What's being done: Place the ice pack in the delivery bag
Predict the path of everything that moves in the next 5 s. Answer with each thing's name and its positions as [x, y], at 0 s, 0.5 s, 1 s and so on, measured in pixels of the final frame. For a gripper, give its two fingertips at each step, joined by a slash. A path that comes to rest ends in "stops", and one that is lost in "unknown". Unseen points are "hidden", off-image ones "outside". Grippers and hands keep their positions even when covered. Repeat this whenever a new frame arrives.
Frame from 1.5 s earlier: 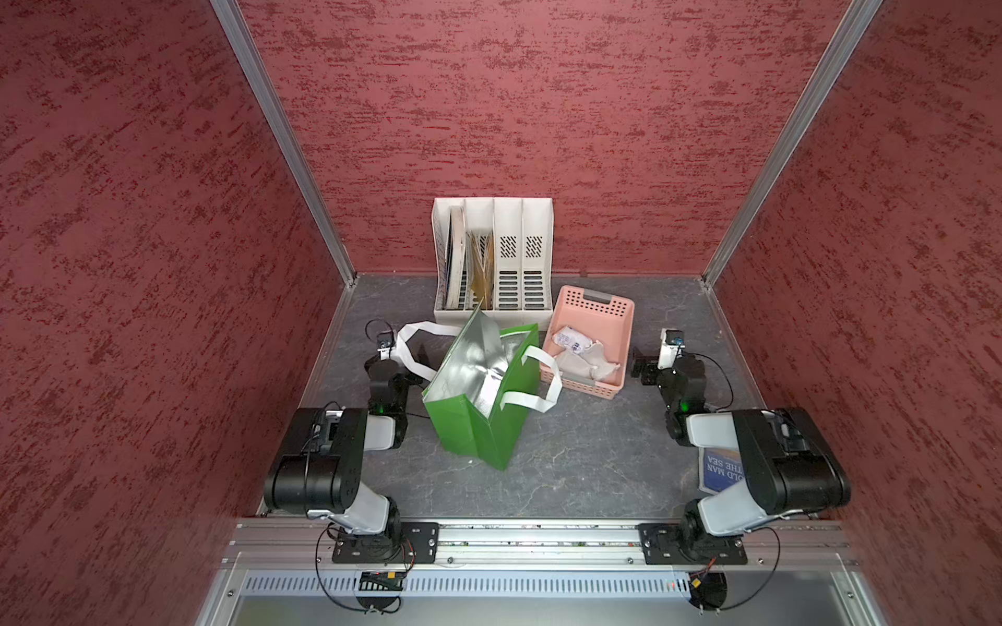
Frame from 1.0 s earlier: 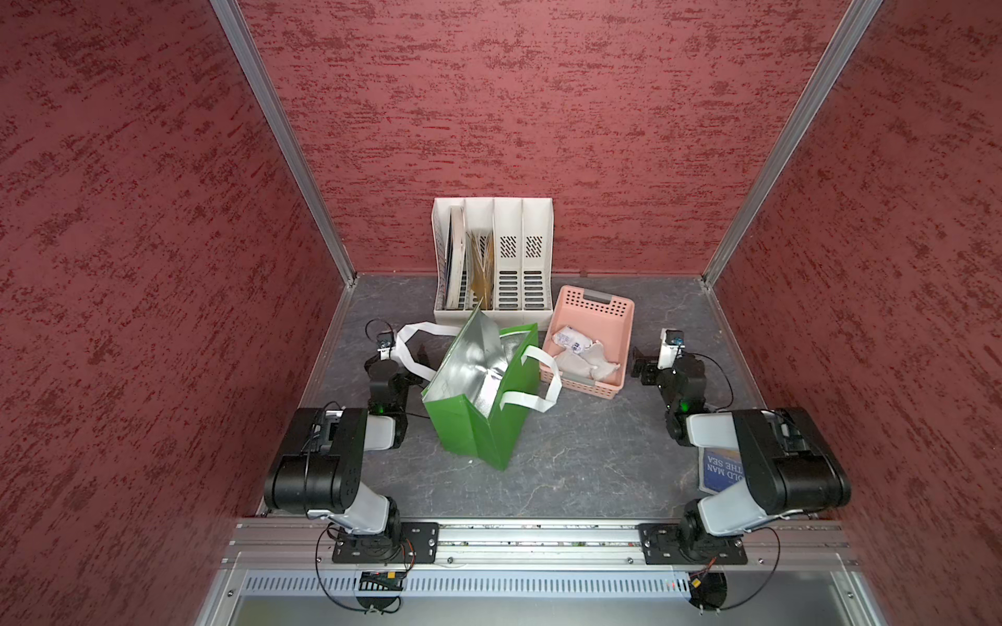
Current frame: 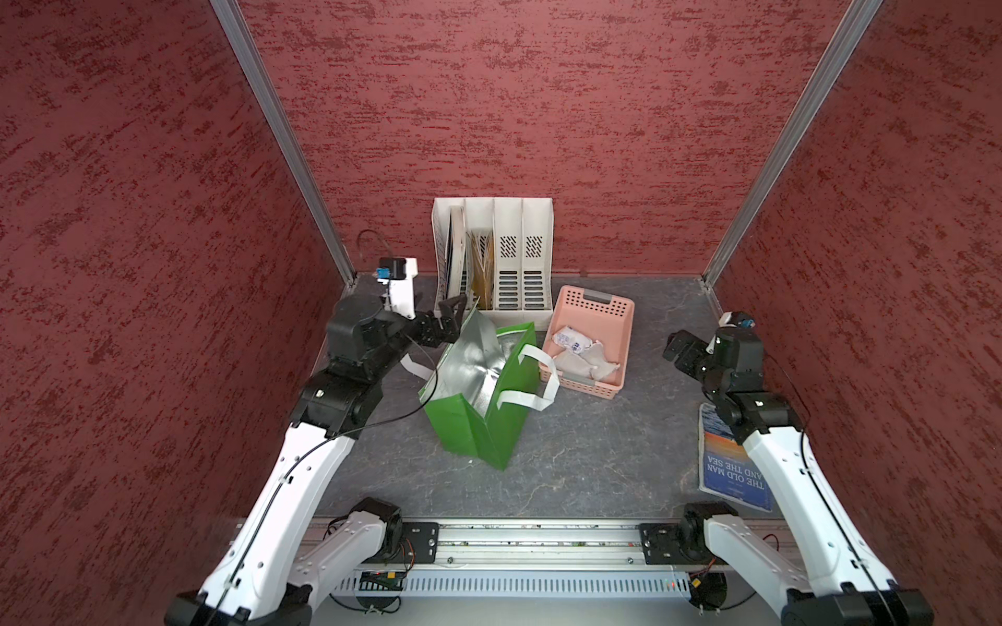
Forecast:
green insulated delivery bag: [485, 393] [485, 394] [484, 396] [494, 399] [499, 406] [507, 419] [510, 420] [512, 421] [512, 421] stops
white ice pack with blue label: [573, 340] [573, 340] [573, 340] [573, 340] [573, 340] [574, 340] [575, 339] [575, 338] [578, 318] [578, 274] [520, 333]
robot's left gripper: [420, 291]/[462, 297] [448, 312]/[488, 325] [460, 333]/[465, 335] [487, 342]/[487, 342] [497, 349]/[497, 349] [500, 359]/[500, 359] [504, 362]/[504, 362] [503, 363]/[504, 363] [500, 362]/[500, 362] stops
robot's right gripper: [670, 337]/[707, 357] [638, 336]/[676, 346] [611, 338]/[650, 340] [597, 321]/[636, 320] [569, 322]/[602, 313] [564, 339]/[590, 325] [564, 348]/[584, 333] [569, 345]/[584, 333] [570, 328]/[587, 319] [569, 287]/[592, 281] [511, 348]/[531, 340]

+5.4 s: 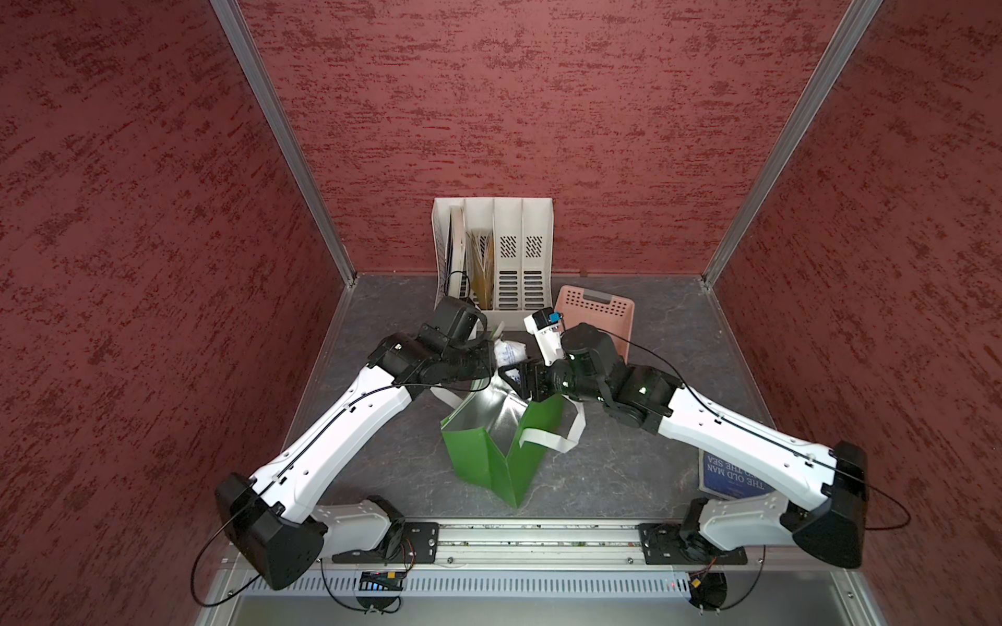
white ice pack with blue label: [510, 355] [515, 382] hidden hidden [514, 423] stops
plain white ice pack: hidden hidden hidden hidden hidden hidden [597, 363] [598, 365] [600, 366] [598, 361] [572, 301]
robot's right gripper: [499, 372]/[520, 364] [509, 402]/[531, 390] [503, 408]/[525, 395] [502, 408]/[529, 394] [508, 383]/[545, 366] [616, 300]/[660, 308] [582, 345]/[607, 345] [590, 359]/[611, 358] [587, 367]/[608, 365] [589, 357]/[609, 356] [569, 303]/[592, 299]

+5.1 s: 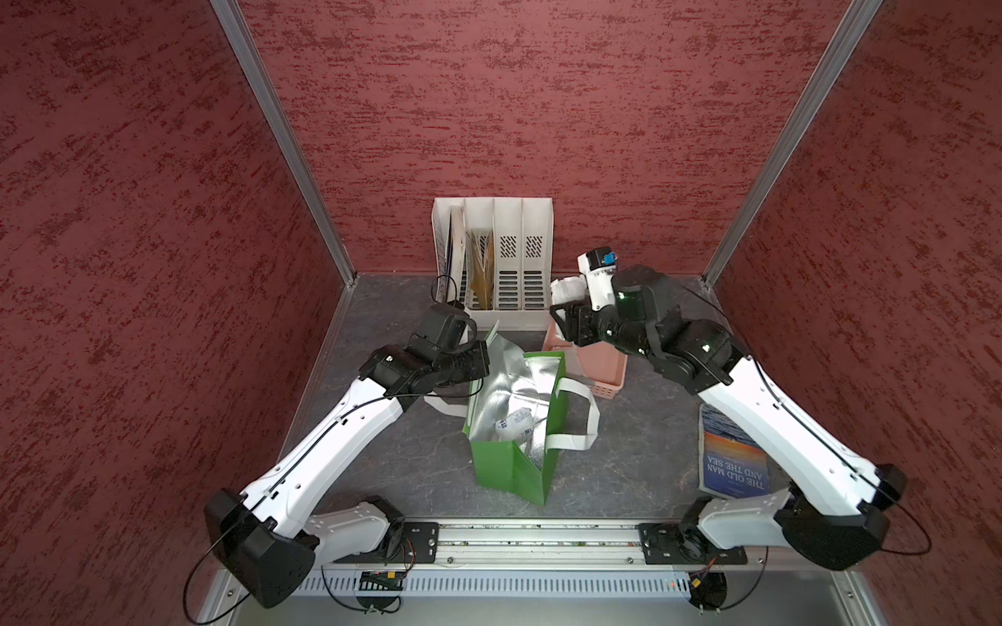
plain white ice pack: [568, 293] [507, 352] [512, 388] [521, 414] hidden [510, 418] stops
plain white ice pack: [571, 363] hidden hidden hidden hidden [571, 363] [571, 363] [571, 363] [571, 362] [575, 327] [564, 302]
robot's right gripper: [555, 308]/[579, 303] [497, 371]/[518, 361] [508, 408]/[530, 397] [508, 410]/[530, 400] [507, 414]/[538, 400] [559, 328]/[596, 321] [566, 336]/[598, 335] [560, 361]/[588, 360] [564, 365]/[585, 362] [578, 347]/[600, 345] [553, 314]/[579, 308]

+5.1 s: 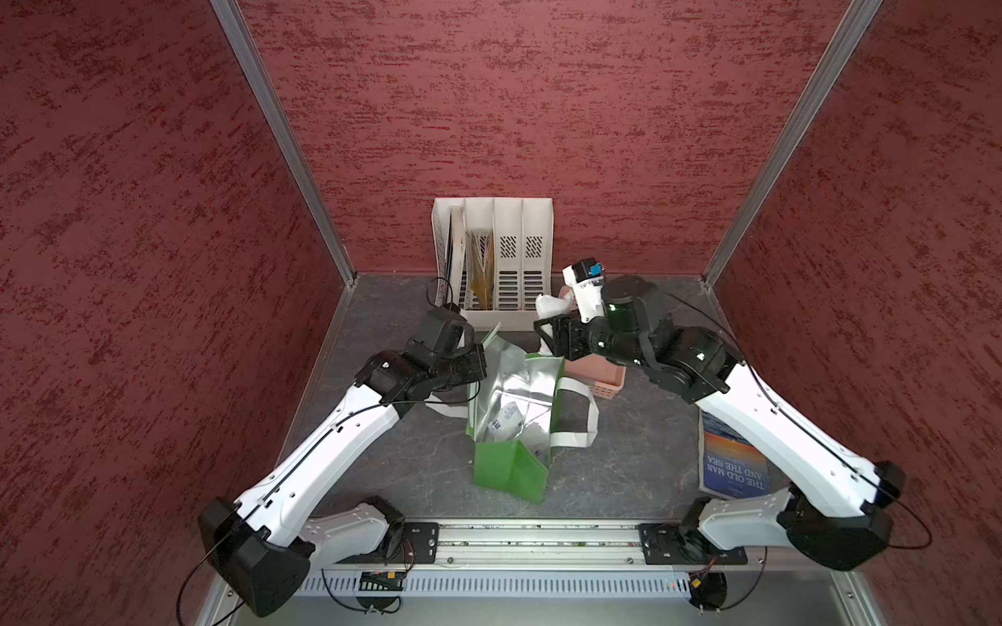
plain white ice pack: [549, 311] [503, 376] [509, 391] hidden [509, 413] stops
robot's right gripper: [538, 324]/[562, 317] [496, 392]/[519, 379] [505, 410]/[529, 398] [500, 416]/[531, 401] [517, 370]/[544, 354] [512, 304]/[537, 312] [498, 314]/[519, 330] [498, 318]/[508, 327] [500, 320]/[507, 326] [502, 327]/[503, 327] [512, 335]/[513, 335]

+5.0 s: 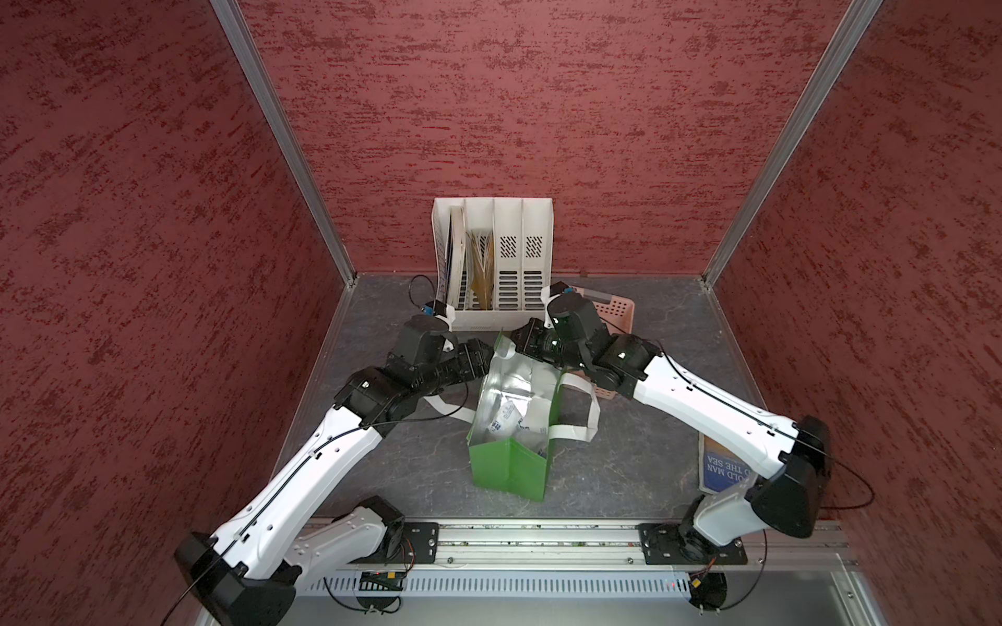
white adhesive backing strip: [488, 376] [501, 390] [498, 393] [517, 397] [604, 373] [651, 396] [650, 390] [636, 385] stops
robot's left gripper: [464, 357]/[492, 350] [464, 354]/[492, 346] [468, 355]/[493, 347] [468, 357]/[493, 349] [463, 354]/[498, 345] [444, 355]/[479, 351] [437, 393]/[469, 398] [439, 411]/[470, 422] [453, 410]/[482, 428] [460, 409]/[488, 425] [472, 401]/[472, 401]
robot's right gripper: [512, 335]/[513, 335] [500, 359]/[500, 358] [503, 370]/[503, 370] [517, 375]/[518, 374] [604, 304]/[605, 304] [690, 320]/[690, 320] [671, 338]/[672, 338] [651, 326]/[682, 336] [559, 316]/[588, 301] [534, 371]/[551, 349] [556, 357]/[557, 356]

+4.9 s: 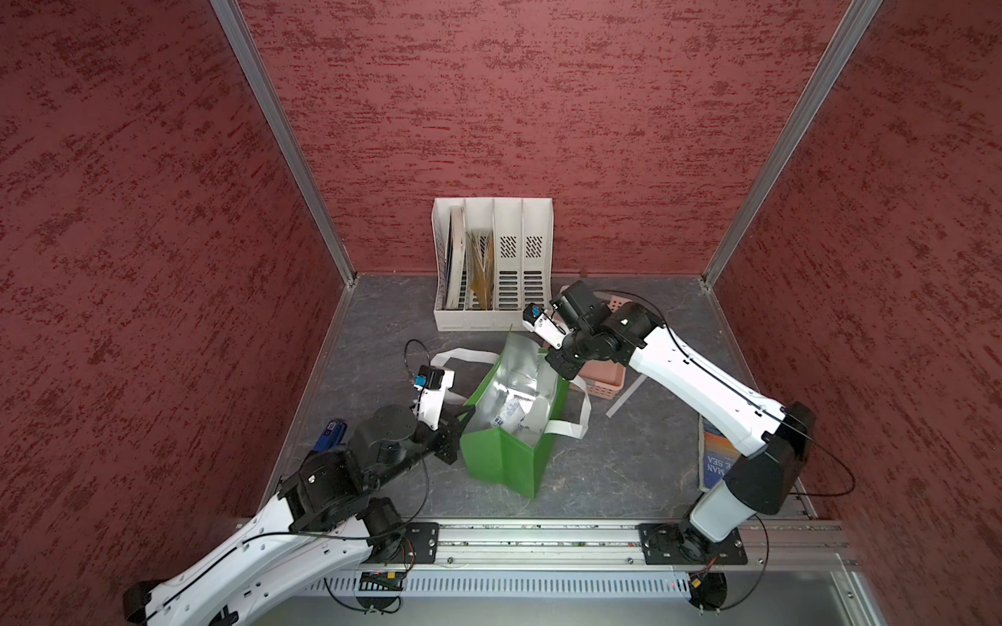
green insulated delivery bag: [515, 415] [531, 394] [534, 398] [526, 398] [526, 398] [527, 398] [523, 398] [515, 387] [521, 383] stops
white ice pack with blue label: [509, 416] [529, 401] [534, 407] [529, 402] [529, 399] [531, 399] hidden hidden hidden hidden hidden
plain white ice pack: [515, 413] [535, 399] [540, 407] [535, 402] [536, 399] [537, 399] hidden hidden hidden hidden hidden
plain white ice pack: [514, 407] [537, 394] [542, 404] [537, 399] [537, 396] [539, 396] hidden hidden hidden hidden hidden
robot's left gripper: [474, 408]/[475, 408] [480, 367]/[480, 367] [492, 337]/[513, 347] [436, 315]/[471, 315] [430, 379]/[461, 389] [463, 416]/[493, 439] [457, 407]/[497, 425] [447, 389]/[479, 395] [471, 390]/[477, 391] stops
robot's right gripper: [552, 357]/[553, 357] [572, 372]/[573, 371] [580, 391]/[581, 391] [576, 382]/[577, 382] [576, 363]/[608, 355] [581, 404]/[606, 382] [565, 398]/[573, 390] [562, 382]/[562, 381] [577, 362]/[591, 352] [560, 293]/[572, 287] [504, 331]/[510, 323]

